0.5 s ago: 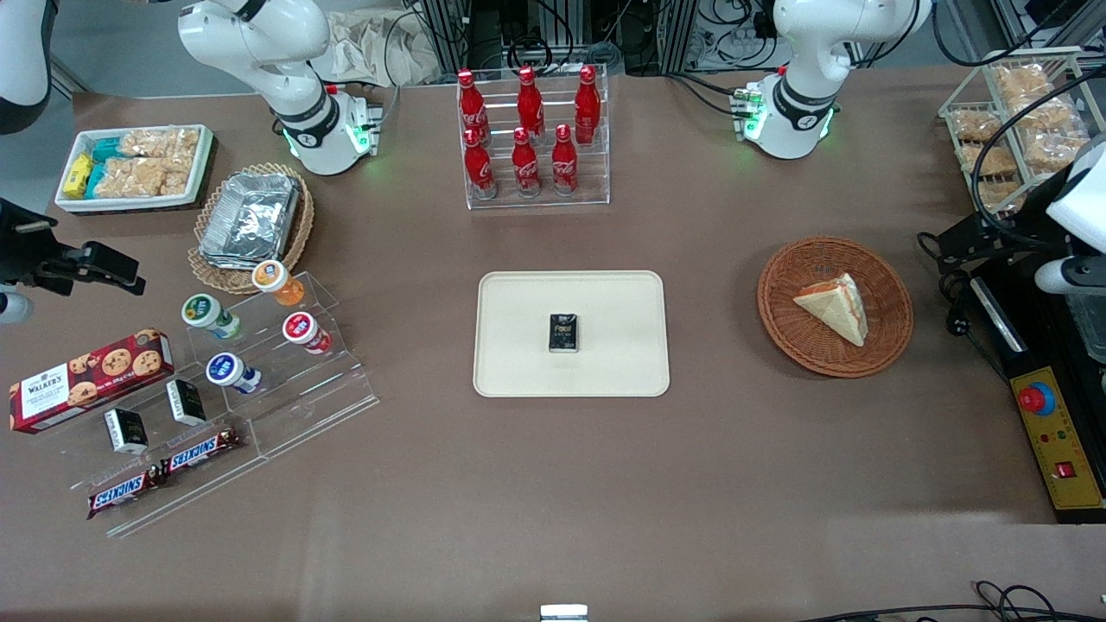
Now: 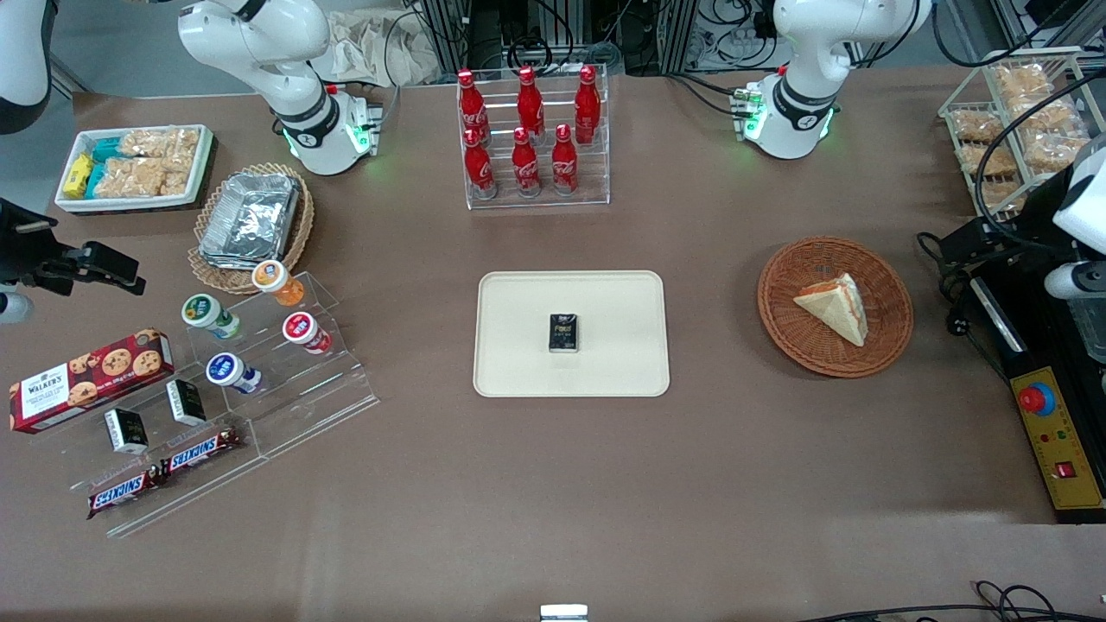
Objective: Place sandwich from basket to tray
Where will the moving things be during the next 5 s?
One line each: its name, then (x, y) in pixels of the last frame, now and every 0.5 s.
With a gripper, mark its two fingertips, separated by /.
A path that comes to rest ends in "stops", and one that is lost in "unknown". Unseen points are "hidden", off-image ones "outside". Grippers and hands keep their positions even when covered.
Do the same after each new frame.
triangular sandwich: (836, 306) (836, 306) (836, 306) (836, 306) (836, 306) (836, 306) (836, 306) (861, 303) (928, 262) (883, 240) (740, 265)
right gripper: (940, 244)/(944, 263) (914, 255)/(920, 269) (887, 266)/(896, 276) (861, 284)/(869, 295) (839, 299)/(849, 310) (828, 304)/(839, 316) (829, 302)/(838, 313) (854, 294)/(863, 306) (921, 249)/(930, 263) (867, 210)/(879, 231) (723, 252)/(753, 254)

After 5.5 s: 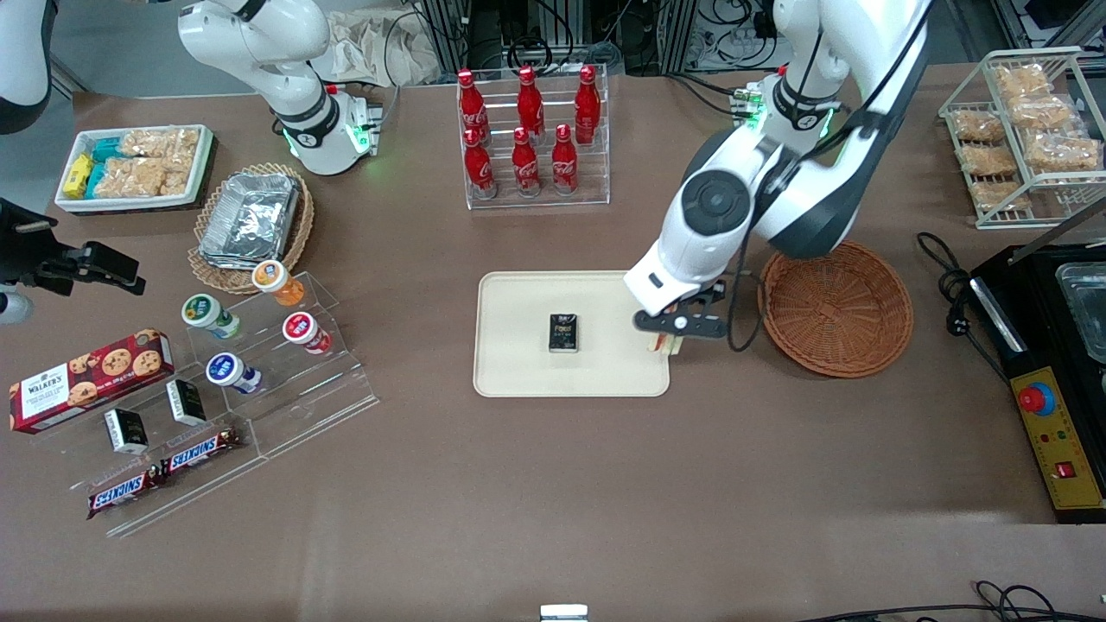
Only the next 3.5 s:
triangular sandwich: (665, 325) (641, 347) stops
right gripper: (653, 325)/(676, 327) (629, 349)/(653, 351) (625, 350)/(650, 352) (624, 347)/(649, 351) (631, 339)/(647, 352) (654, 330)/(660, 349) (772, 299)/(779, 318) (910, 239)/(917, 260)

